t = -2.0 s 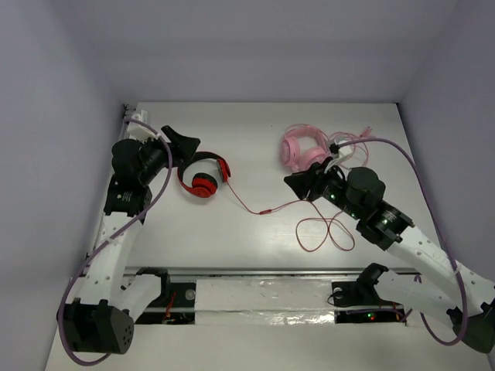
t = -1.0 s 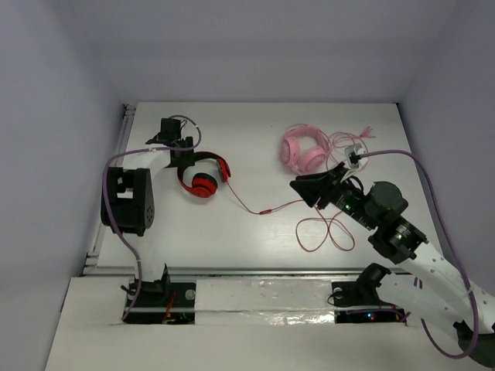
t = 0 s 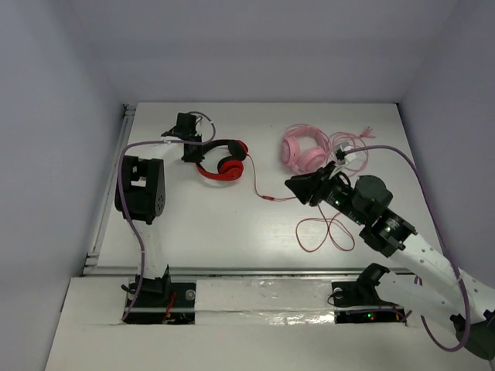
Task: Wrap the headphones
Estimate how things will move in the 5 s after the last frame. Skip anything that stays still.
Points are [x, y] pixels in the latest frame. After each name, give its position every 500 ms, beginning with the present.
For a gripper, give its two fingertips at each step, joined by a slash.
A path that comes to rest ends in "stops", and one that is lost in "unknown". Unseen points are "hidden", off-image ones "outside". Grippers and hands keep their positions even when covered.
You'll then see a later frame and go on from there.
red headphones with cable: [222, 160] [227, 141] [228, 151] [228, 147] [227, 142] [224, 134] [224, 130] [222, 128] [213, 130] [198, 131] [210, 129]
robot's left gripper: [198, 161]/[201, 161] [202, 139]/[205, 139] [204, 148]/[206, 147] [203, 143]/[206, 143] [203, 136]/[206, 136] [203, 129]/[205, 128] [202, 125]/[204, 125] [202, 125]/[204, 124] [195, 141]/[196, 140] [179, 147]/[180, 145] [189, 149]/[190, 147]
robot's right gripper: [285, 181]/[290, 178] [267, 191]/[282, 178] [274, 179]/[279, 174] [272, 188]/[287, 177] [269, 186]/[278, 181] [262, 191]/[272, 186] [267, 191]/[278, 182] [250, 199]/[259, 192] [239, 200]/[239, 200] [252, 221]/[252, 221] [240, 229]/[240, 229]

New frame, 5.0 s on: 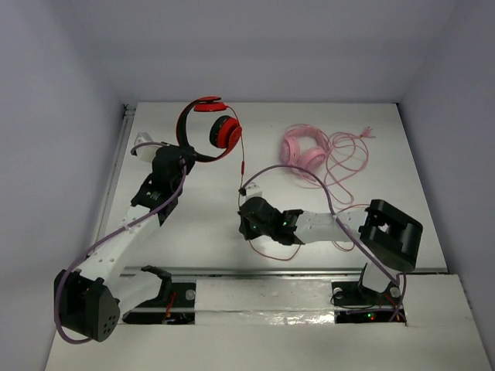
red headphones with cable: [210, 129] [229, 150] [242, 157] [251, 171] [251, 192] [252, 214] [256, 217] [258, 219] [257, 213] [249, 190] [243, 178]
robot's left gripper: [189, 149]/[190, 147] [200, 162]/[203, 161] [213, 163]/[216, 161] [220, 174]/[223, 173] [224, 187]/[227, 187] [232, 193]/[234, 194] [234, 198]/[237, 200] [238, 198]/[241, 200] [237, 191]/[240, 192] [223, 172]/[226, 173] [214, 161]/[217, 162]
robot's right gripper: [240, 229]/[240, 229] [241, 240]/[241, 240] [259, 233]/[259, 233] [249, 235]/[249, 235] [245, 231]/[245, 231] [255, 221]/[255, 221] [277, 200]/[277, 200] [280, 191]/[288, 187] [279, 197]/[293, 189] [295, 193]/[311, 184] [286, 192]/[304, 188]

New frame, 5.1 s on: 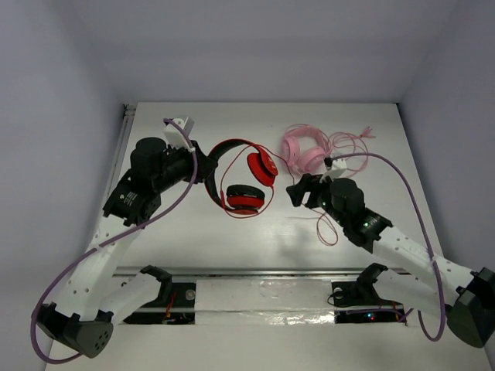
red headphones with cable: [242, 176] [242, 170] [243, 166] [245, 169] [245, 168] [248, 169] [253, 175] [252, 177] [246, 169] [240, 163] [237, 163]
robot's left gripper: [215, 162]/[217, 162] [213, 156]/[215, 156] [215, 160]/[218, 160] [217, 165]/[219, 164] [217, 164]/[219, 163] [222, 163]/[224, 163] [232, 176]/[234, 176] [231, 177]/[233, 176] [222, 171]/[224, 170] [220, 167]/[222, 166] [214, 166]/[216, 165]
robot's right gripper: [286, 189]/[303, 186] [286, 188]/[286, 188] [270, 198]/[273, 194] [268, 189]/[271, 185] [270, 185]/[270, 185] [272, 184]/[272, 184] [271, 178]/[271, 178] [264, 189]/[270, 186] [271, 195]/[281, 190] [275, 197]/[284, 196] [274, 194]/[280, 191]

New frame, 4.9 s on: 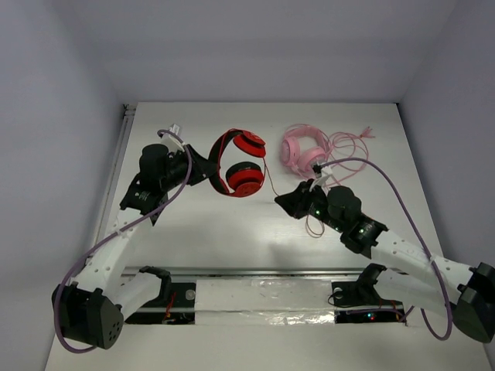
red headphones with cable: [238, 163] [235, 164] [240, 168] [244, 172] [248, 168] [254, 166] [256, 174] [253, 177] [243, 188] [248, 191] [250, 195]
robot's left gripper: [217, 166]/[219, 165] [213, 166]/[215, 166] [218, 171]/[221, 170] [220, 170]/[222, 169] [223, 164]/[225, 163] [234, 168]/[236, 168] [239, 178]/[241, 178] [229, 175]/[232, 175] [214, 180]/[217, 181] [225, 178]/[228, 178] [229, 181]/[232, 182]
robot's right gripper: [275, 198]/[276, 197] [273, 178]/[280, 171] [263, 175]/[265, 173] [272, 180]/[272, 180] [272, 187]/[272, 187] [278, 163]/[278, 163] [266, 172]/[274, 170] [275, 189]/[287, 187] [292, 191]/[292, 191] [266, 185]/[279, 178] [243, 191]/[250, 181]

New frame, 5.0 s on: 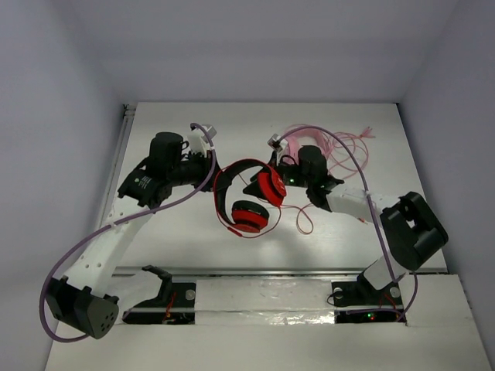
red headphones with cable: [250, 196] [253, 201] [254, 200] [253, 197] [250, 190] [248, 178] [246, 166] [245, 156] [243, 146] [239, 137] [232, 133]
robot's left gripper: [229, 181]/[232, 182] [234, 184]/[236, 186] [235, 183]/[237, 184] [231, 182]/[233, 183] [227, 178]/[230, 179] [223, 166]/[225, 166] [218, 158]/[221, 158] [217, 150]/[220, 149] [216, 139]/[219, 138] [212, 130]/[214, 129] [201, 137]/[204, 136]
robot's right gripper: [243, 191]/[249, 181] [235, 181]/[236, 179] [253, 153]/[253, 153] [273, 148]/[273, 148] [281, 157]/[281, 157] [273, 170]/[273, 170] [258, 189]/[260, 187] [255, 199]/[259, 193] [258, 209]/[262, 205] [261, 223]/[264, 222] [252, 233]/[252, 233]

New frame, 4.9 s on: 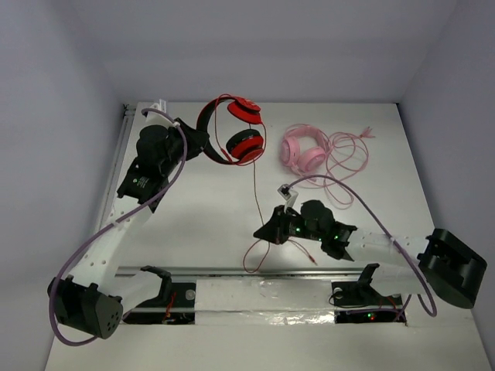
red headphones with cable: [232, 131] [231, 141] [247, 172] [253, 206] [250, 219] [252, 221] [254, 208] [254, 183] [251, 166] [251, 159] [251, 154]
robot's left gripper: [205, 134]/[207, 133] [199, 150]/[202, 149] [215, 171]/[218, 170] [224, 195]/[228, 196] [225, 199]/[228, 201] [229, 203]/[232, 204] [231, 195]/[234, 196] [228, 167]/[231, 168] [223, 155]/[226, 155] [221, 152]/[224, 152] [222, 144]/[225, 144]
robot's right gripper: [253, 233]/[253, 233] [247, 243]/[247, 243] [253, 239]/[253, 239] [270, 225]/[270, 225] [278, 217]/[278, 216] [286, 201]/[292, 197] [292, 190]/[298, 188] [274, 184]/[283, 183] [269, 198]/[282, 195] [269, 205]/[281, 203] [268, 191]/[281, 190]

